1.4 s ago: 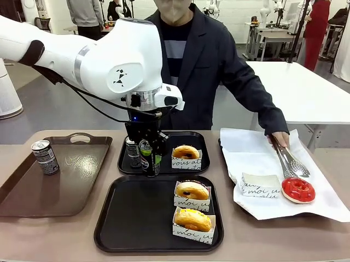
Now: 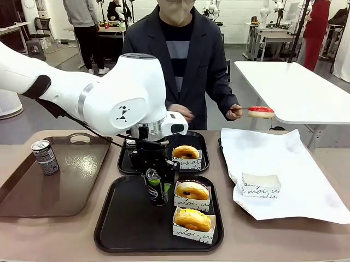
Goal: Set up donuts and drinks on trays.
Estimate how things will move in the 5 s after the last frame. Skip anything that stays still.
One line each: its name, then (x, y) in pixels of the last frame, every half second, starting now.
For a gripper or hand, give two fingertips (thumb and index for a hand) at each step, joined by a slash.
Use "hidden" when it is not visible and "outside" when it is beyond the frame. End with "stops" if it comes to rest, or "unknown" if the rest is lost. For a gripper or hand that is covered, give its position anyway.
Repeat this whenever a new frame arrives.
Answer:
black and green Pepsi can: (156, 187) (150, 192) (144, 197) stops
red glazed donut: (261, 112) (261, 107) (261, 102) (245, 95) (191, 88) (166, 96) (170, 114) (177, 124) (184, 132) (187, 135) (187, 135)
white paper box with lettering: (261, 186) (259, 182) (257, 179) (209, 124) (170, 112) (163, 111) (170, 122) (177, 131) (184, 137) (186, 140) (186, 140)
metal tongs: (248, 111) (247, 108) (247, 105) (235, 101) (201, 97) (192, 97) (204, 89) (207, 89) (208, 92) (204, 92) (200, 91)
hand on the left: (192, 113)/(194, 117) (217, 135)/(219, 141) (241, 158)/(245, 165) (198, 113)/(202, 121) (161, 108)/(165, 114) (152, 104)/(156, 110) (158, 113)/(162, 120) (151, 121)/(152, 126) (140, 126)/(138, 132) outside outside
hand on the right: (239, 108)/(236, 116) (239, 105)/(236, 113) (239, 103)/(236, 111) (229, 100)/(228, 108) (207, 98)/(205, 106) (205, 93)/(201, 102) (209, 94)/(205, 103) (209, 98)/(203, 105) (206, 103)/(199, 106) (202, 102)/(194, 105) (198, 101)/(189, 105)
robot's left gripper: (166, 190)/(151, 184) (159, 198)/(144, 191) (154, 201)/(139, 193) (154, 202)/(133, 191) (155, 199)/(131, 187) (140, 205)/(114, 189) (129, 198)/(100, 186) (129, 199)/(101, 187) (114, 154)/(91, 161) (36, 140)/(31, 160) outside

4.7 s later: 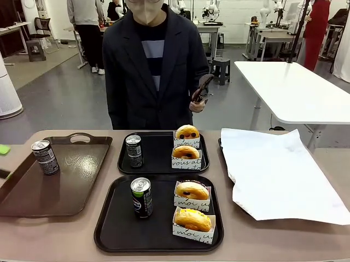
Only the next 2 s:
metal tongs: (202, 91) (199, 91) (205, 93) (211, 95) (214, 96)
hand on the right: (200, 101)/(191, 104) (197, 101)/(188, 105) (202, 100)/(194, 106) (206, 98)/(199, 107) (208, 99)/(201, 108)
robot's left gripper: (9, 153)/(10, 175) outside stops

